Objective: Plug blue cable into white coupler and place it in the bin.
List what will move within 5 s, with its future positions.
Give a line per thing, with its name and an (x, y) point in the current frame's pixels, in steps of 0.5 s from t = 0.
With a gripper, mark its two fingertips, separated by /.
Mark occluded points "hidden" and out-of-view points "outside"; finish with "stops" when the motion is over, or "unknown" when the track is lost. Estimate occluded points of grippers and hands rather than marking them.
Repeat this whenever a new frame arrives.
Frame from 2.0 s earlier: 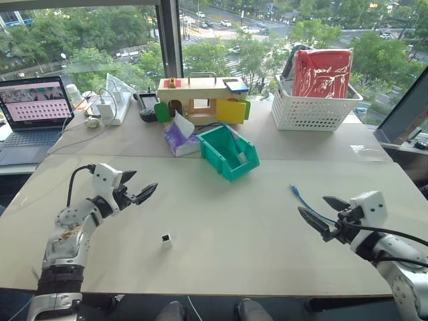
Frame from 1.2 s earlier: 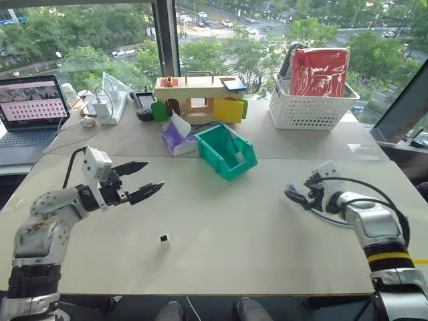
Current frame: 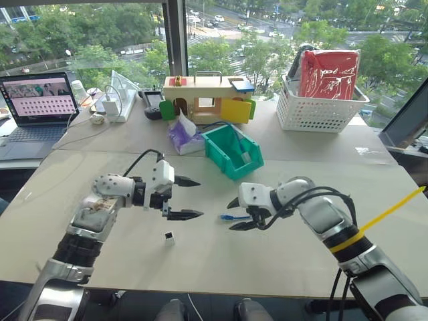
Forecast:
blue network cable: (259, 213) (259, 213) (267, 213) (277, 213) (284, 211) (280, 196) (272, 188) (272, 188) (273, 188) (274, 186) (279, 172)
left gripper: (201, 185)/(204, 213) (220, 201)/(219, 228) (233, 209)/(232, 229) (246, 213)/(247, 225) (255, 215)/(257, 221) (253, 205)/(256, 210) (251, 196)/(255, 202) (251, 196)/(255, 202) (251, 196)/(255, 202) (252, 193)/(257, 200) (234, 176)/(247, 189)
right gripper: (227, 208)/(229, 229) (267, 186)/(257, 213) (270, 192)/(263, 212) (270, 198)/(266, 208) (270, 201)/(268, 204) (261, 189)/(261, 194) (249, 188)/(250, 193) (250, 185)/(255, 203) (251, 184)/(257, 203) (256, 186)/(260, 198) (264, 174)/(266, 181)

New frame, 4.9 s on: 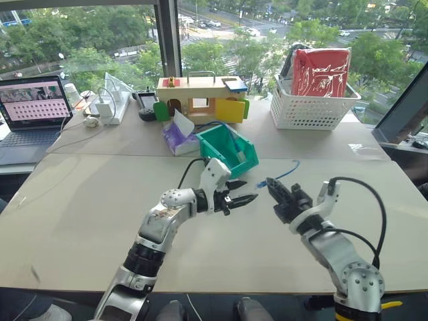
blue network cable: (282, 176) (270, 157) (262, 151) (258, 154) (258, 157) (259, 156) (263, 164) (265, 177) (269, 178) (275, 176) (260, 185)
white coupler: hidden (167, 241) (167, 241) (167, 241) (167, 241) (171, 233) (202, 219) (224, 219) stops
left gripper: (247, 182)/(258, 195) (180, 152)/(201, 166) (140, 185)/(165, 198) (145, 222)/(172, 231) (151, 234)/(183, 240) (164, 232)/(181, 235) (199, 217)/(207, 225) (222, 216)/(227, 226) (225, 215)/(233, 230) (224, 213)/(237, 233) (225, 215)/(234, 225)
right gripper: (266, 178)/(267, 185) (258, 160)/(258, 166) (251, 156)/(251, 162) (246, 159)/(247, 165) (246, 164)/(247, 169) (246, 162)/(247, 168) (247, 170)/(248, 176) (247, 189)/(248, 195) (251, 190)/(252, 196) (257, 187)/(258, 193) (245, 199)/(246, 205)

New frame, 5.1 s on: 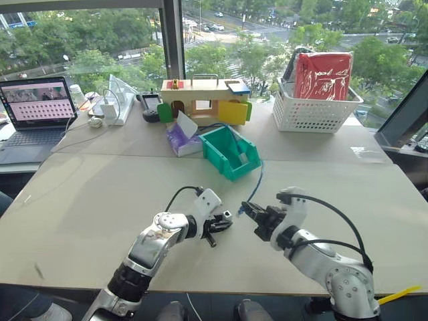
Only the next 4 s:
blue network cable: (256, 187) (252, 181) (247, 185) (243, 183) (241, 180) (234, 181) (229, 180) (233, 186) (261, 136)
white coupler: (227, 217) (228, 218) (227, 218) (227, 218) (226, 219) (226, 220) (225, 220) (227, 224) (249, 172)
left gripper: (226, 216)/(233, 223) (226, 216)/(233, 224) (225, 216)/(232, 224) (225, 216)/(231, 225) (224, 217)/(231, 225) (224, 217)/(230, 226) (223, 217)/(230, 226) (225, 221)/(232, 230) (217, 219)/(235, 237)
right gripper: (242, 202)/(243, 208) (237, 196)/(238, 202) (233, 200)/(235, 206) (231, 201)/(233, 206) (230, 201)/(231, 207) (227, 203)/(228, 208) (224, 204)/(225, 209) (226, 208)/(228, 213) (253, 156)/(253, 162)

